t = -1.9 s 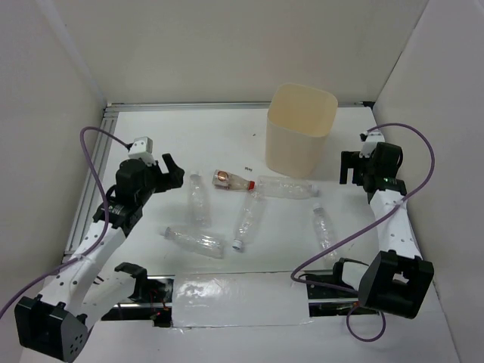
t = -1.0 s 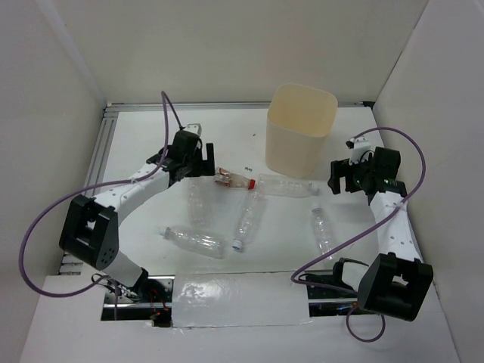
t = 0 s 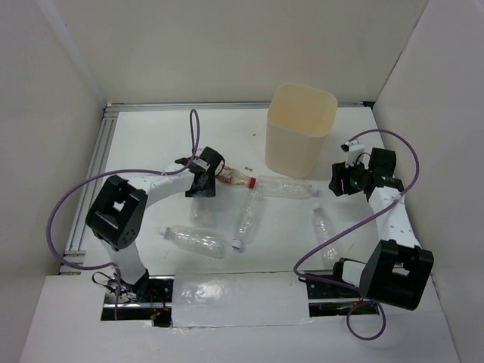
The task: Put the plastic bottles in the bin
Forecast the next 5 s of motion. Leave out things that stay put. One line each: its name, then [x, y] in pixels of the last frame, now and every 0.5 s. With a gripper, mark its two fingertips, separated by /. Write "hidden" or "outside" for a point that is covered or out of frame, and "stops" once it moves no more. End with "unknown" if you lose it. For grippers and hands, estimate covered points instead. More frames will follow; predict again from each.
slim clear plastic bottle: [203, 200] [237, 113] [293, 96] hidden hidden hidden hidden hidden hidden hidden hidden
slim clear plastic bottle: [324, 232] [324, 232] [324, 232] [324, 232] [324, 232] [327, 230] [331, 188] [318, 122] [303, 108] hidden hidden
slim clear plastic bottle: [247, 219] [247, 219] [247, 219] [247, 219] [247, 219] [247, 219] [247, 218] [246, 218] [245, 216] [261, 179] [283, 119]
robot's left gripper: [194, 195]/[208, 195] [237, 107]/[254, 109] [290, 84]/[308, 89] [293, 81]/[318, 88] [249, 159]/[273, 175] [229, 201]/[251, 215] [231, 205]/[252, 219] [233, 208]/[254, 221] [236, 213]/[250, 221] [248, 203]/[260, 213] [286, 102]/[302, 108]
robot's right gripper: [330, 186]/[343, 182] [325, 190]/[340, 182] [323, 200]/[340, 189] [319, 210]/[335, 196] [313, 229]/[324, 215] [316, 233]/[324, 219] [313, 173]/[320, 150] [307, 80]/[327, 57] [297, 94]/[320, 74] [328, 116]/[328, 115] [315, 176]/[324, 165]

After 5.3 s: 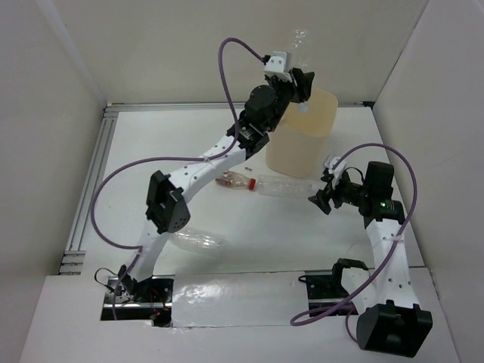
large clear plastic bottle: [287, 188] [287, 188] [287, 188] [287, 188] [276, 174] [274, 142] [295, 104] [305, 114] [303, 116] [309, 119] [312, 121]
large clear plastic bottle: [194, 241] [194, 241] [194, 241] [194, 241] [195, 239] [196, 236] [196, 233] [212, 205] [264, 117] [294, 83] [290, 91]
robot's left gripper: [297, 71]/[313, 73] [285, 87]/[311, 92] [204, 185]/[229, 180] [179, 242]/[198, 222] [186, 243]/[202, 222] [188, 244]/[204, 223] [192, 237]/[203, 224] [200, 224]/[215, 213] [268, 99]/[286, 99] [284, 82]/[302, 87] [271, 88]/[295, 97]
robot's right gripper: [309, 197]/[321, 179] [305, 215]/[311, 189] [289, 209]/[287, 184] [279, 193]/[277, 177] [281, 213]/[277, 200] [262, 135]/[265, 117] [283, 114]/[296, 92] [315, 109]/[327, 92] [321, 154]/[326, 145] [314, 183]/[321, 170] [312, 189]/[323, 166]

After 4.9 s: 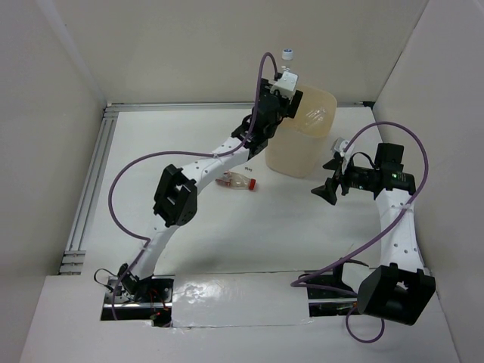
large clear plastic bottle: [312, 121] [313, 122] [315, 124] [315, 124] [315, 124] [315, 124] [315, 124] [331, 121] [355, 115] [363, 113] [363, 113]
large clear plastic bottle: [290, 92] [292, 90] [296, 90] hidden hidden [289, 107] [287, 107] [287, 107] [285, 110] [284, 113] [284, 114]
cream plastic bin: [300, 130] [300, 130] [300, 130] [300, 130] [300, 130] [300, 130] [301, 130] [318, 126] [341, 122] [349, 120] [349, 120]
robot's left gripper: [271, 87]/[294, 96] [281, 70]/[309, 82] [218, 92]/[249, 98] [197, 156]/[223, 157] [197, 167]/[222, 166] [196, 170]/[220, 168] [190, 179]/[215, 177] [188, 181]/[213, 179] [191, 181]/[216, 180] [191, 183]/[216, 182] [188, 185]/[213, 184]
robot's right gripper: [312, 189]/[323, 167] [299, 197]/[302, 169] [276, 196]/[276, 170] [273, 195]/[275, 169] [278, 189]/[282, 169] [262, 164]/[264, 159] [249, 147]/[252, 140] [270, 140]/[274, 133] [300, 137]/[305, 130] [276, 104]/[289, 82] [274, 129]/[278, 108]

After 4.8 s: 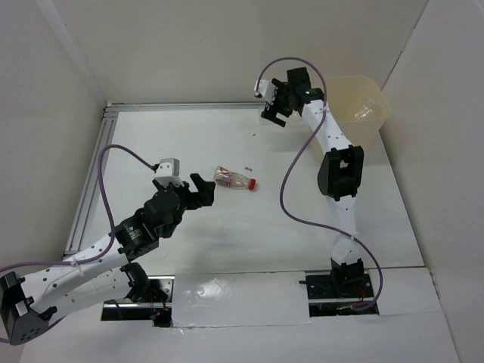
large clear plastic bottle: [284, 114] [284, 114] [284, 114] [283, 113] [283, 117] [286, 124] [296, 131] [299, 135] [296, 135] [291, 135] [289, 135]
robot's left gripper: [189, 183]/[214, 182] [189, 187]/[213, 185] [191, 189]/[215, 187] [191, 188]/[215, 186] [190, 188]/[215, 186] [191, 188]/[216, 186] [195, 188]/[219, 186] [193, 190]/[217, 188] [197, 191]/[220, 190] [195, 193]/[219, 192] [194, 195]/[217, 194]
robot's right gripper: [272, 120]/[279, 98] [276, 125]/[280, 103] [273, 120]/[276, 107] [275, 99]/[277, 94] [276, 104]/[277, 100] [277, 113]/[279, 108] [275, 122]/[279, 105] [301, 116]/[298, 91] [267, 124]/[275, 102] [268, 134]/[286, 120] [283, 136]/[302, 124]

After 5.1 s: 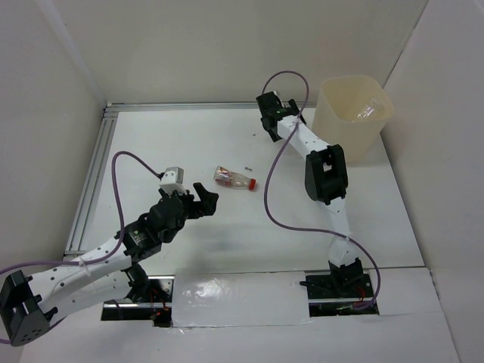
large clear plastic bottle: [288, 135] [287, 135] [284, 139] [276, 125] [279, 92] [324, 90] [337, 100] stops
small red-capped bottle: [234, 179] [234, 179] [234, 179] [234, 179] [234, 179] [234, 179] [234, 179] [234, 179] [234, 179] [233, 180] [238, 155]
robot's left gripper: [194, 195]/[217, 194] [193, 195]/[216, 193] [193, 196]/[216, 194] [193, 196]/[216, 194] [197, 194]/[220, 194] [203, 194]/[225, 194] [205, 194]/[227, 194] [214, 196]/[236, 187] [198, 207]/[218, 201] [185, 218]/[206, 212] [185, 217]/[207, 212]
robot's right gripper: [286, 135]/[305, 124] [290, 143]/[308, 132] [280, 151]/[295, 143] [268, 158]/[278, 151] [290, 73]/[301, 62] [331, 93]/[340, 87] [331, 103]/[346, 93] [338, 83]/[344, 74] [247, 185]/[246, 162] [226, 194]/[228, 173] [231, 184]/[233, 171]

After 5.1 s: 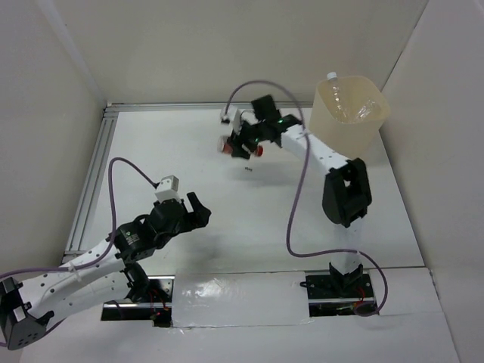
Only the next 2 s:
small red-capped bottle: [240, 147] [332, 72] [353, 86] [350, 93] [354, 101]
robot's left gripper: [188, 215]/[210, 211] [200, 210]/[222, 209] [202, 207]/[224, 207] [202, 207]/[223, 206] [208, 198]/[230, 200]
robot's right gripper: [232, 156]/[237, 142] [333, 61]/[351, 52] [341, 84]/[356, 81] [346, 83]/[367, 80] [330, 88]/[356, 80]

